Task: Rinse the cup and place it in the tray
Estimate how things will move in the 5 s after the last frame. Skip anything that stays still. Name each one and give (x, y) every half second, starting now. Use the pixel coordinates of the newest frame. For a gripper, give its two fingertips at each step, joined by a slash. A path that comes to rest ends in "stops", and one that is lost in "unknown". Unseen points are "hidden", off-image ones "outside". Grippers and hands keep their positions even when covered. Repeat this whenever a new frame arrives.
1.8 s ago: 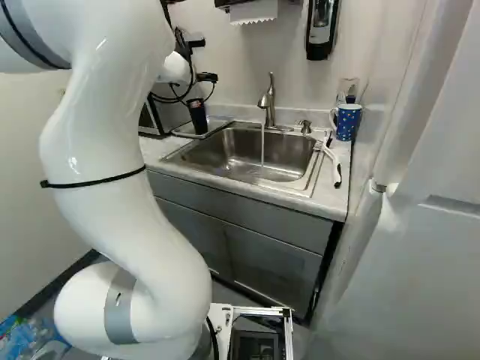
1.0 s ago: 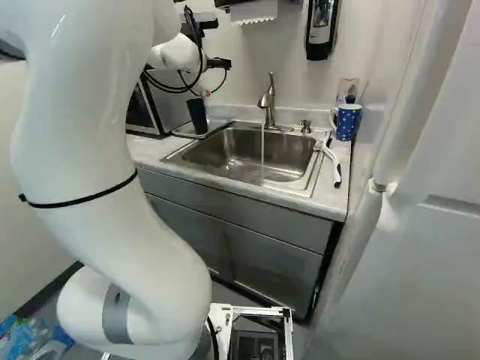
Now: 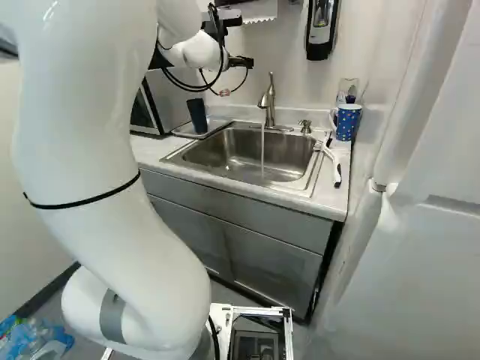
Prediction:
black robot gripper: (253, 65)/(219, 65) (264, 64)/(230, 64) (271, 64)/(238, 64) (274, 63)/(241, 64) (274, 64)/(241, 65) (274, 67)/(241, 68) (274, 70)/(240, 73) (273, 75)/(238, 77) (271, 77)/(236, 80) (269, 74)/(234, 76) (262, 71)/(228, 72)

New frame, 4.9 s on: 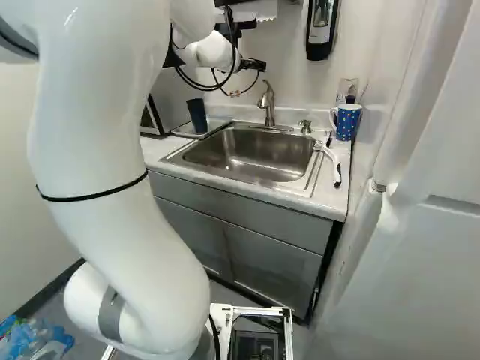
black robot gripper: (264, 69)/(229, 70) (256, 77)/(222, 79) (248, 85)/(214, 87) (247, 96)/(211, 97) (249, 108)/(212, 108) (254, 112)/(217, 110) stops

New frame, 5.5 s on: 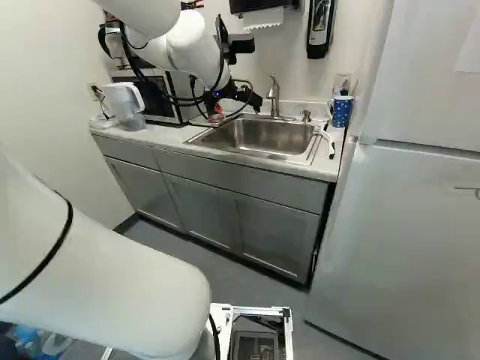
black robot gripper: (257, 113)/(221, 112) (257, 113)/(221, 112) (257, 113)/(221, 112) (257, 115)/(220, 113) (257, 120)/(219, 118) (254, 132)/(216, 129) (251, 143)/(212, 140) (248, 154)/(209, 150) (245, 162)/(206, 157) (242, 169)/(203, 164) (240, 174)/(201, 168)

